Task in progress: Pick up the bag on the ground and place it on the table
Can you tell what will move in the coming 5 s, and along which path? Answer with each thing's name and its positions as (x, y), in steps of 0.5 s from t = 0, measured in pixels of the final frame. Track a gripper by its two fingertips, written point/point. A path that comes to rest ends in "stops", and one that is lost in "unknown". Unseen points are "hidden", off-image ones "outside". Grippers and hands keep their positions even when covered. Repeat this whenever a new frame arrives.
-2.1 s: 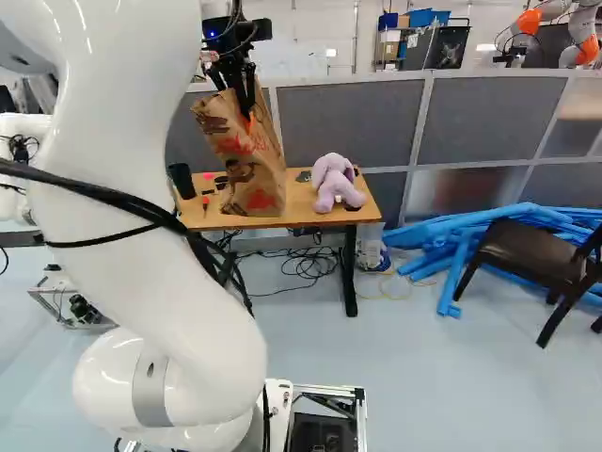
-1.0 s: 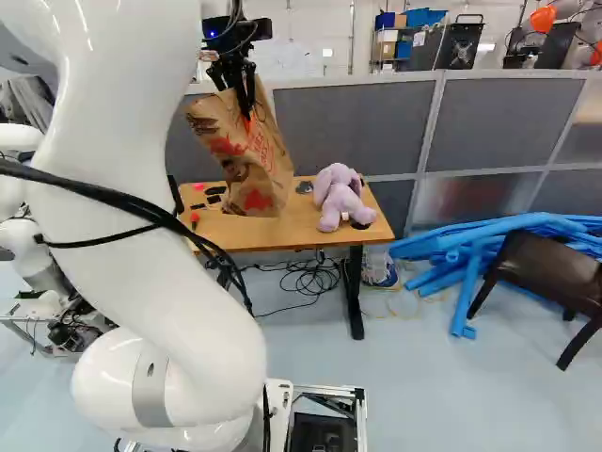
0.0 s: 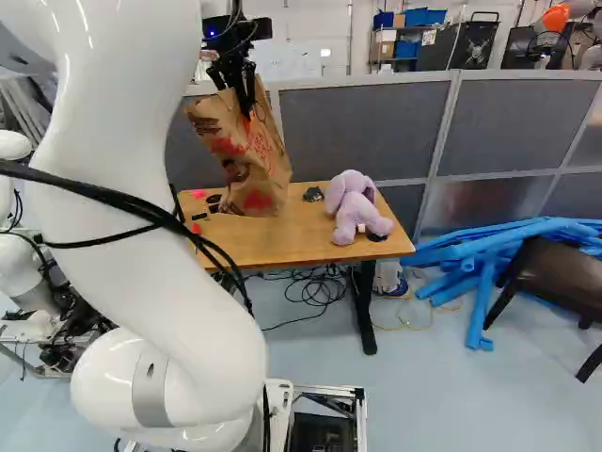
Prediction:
brown paper bag: (245, 153) (245, 153) (246, 153) (247, 157) (251, 169) (255, 178) (259, 186) (262, 194) stops
black gripper with orange fingertips: (247, 131)/(252, 128) (247, 131)/(252, 128) (247, 131)/(252, 128) (248, 137)/(253, 134) (252, 150)/(257, 147) (256, 159)/(261, 156) (259, 168)/(263, 165) (262, 176)/(266, 173) (263, 182)/(268, 179) (263, 182)/(268, 179) (254, 180)/(274, 177)

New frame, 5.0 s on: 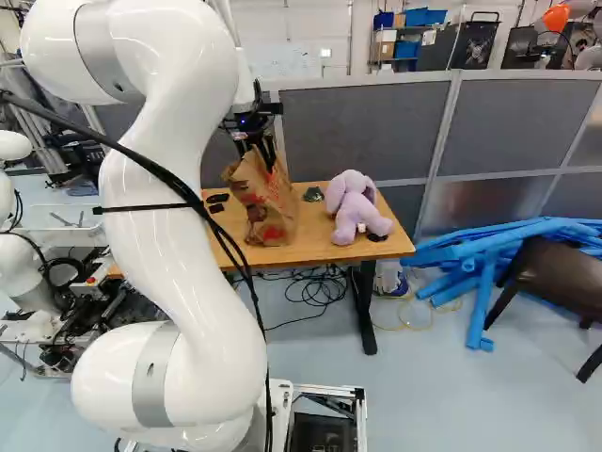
black gripper with orange fingertips: (254, 180)/(274, 177) (239, 174)/(286, 169) (239, 174)/(286, 169) (239, 174)/(286, 169) (239, 173)/(285, 168) (238, 165)/(283, 161) (238, 158)/(280, 153) (235, 149)/(277, 144) (231, 140)/(275, 135) stops

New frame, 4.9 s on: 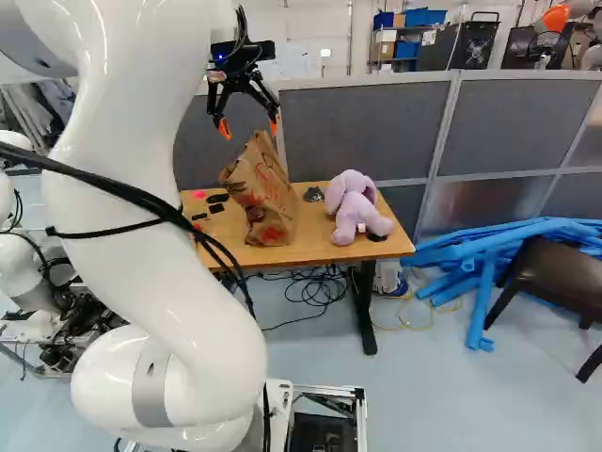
brown paper bag: (263, 192) (265, 192) (269, 185) (274, 178) (278, 172) stops
black gripper with orange fingertips: (229, 138)/(275, 134) (229, 138)/(275, 134) (229, 138)/(275, 134) (229, 138)/(275, 134) (229, 138)/(275, 134) (229, 138)/(275, 134) (229, 139)/(275, 134) (230, 140)/(275, 136) (233, 144)/(277, 139) (237, 151)/(281, 146) (241, 160)/(285, 155)

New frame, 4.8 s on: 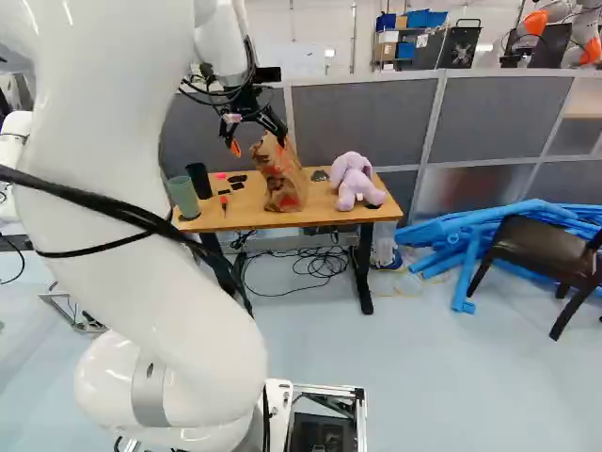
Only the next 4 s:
black gripper with orange fingertips: (239, 156)/(283, 151) (244, 166)/(287, 161) (247, 179)/(291, 173) (249, 189)/(294, 183) (251, 199)/(297, 194) (253, 208)/(299, 202) (254, 216)/(300, 210) (254, 219)/(301, 213) (255, 221)/(302, 216)

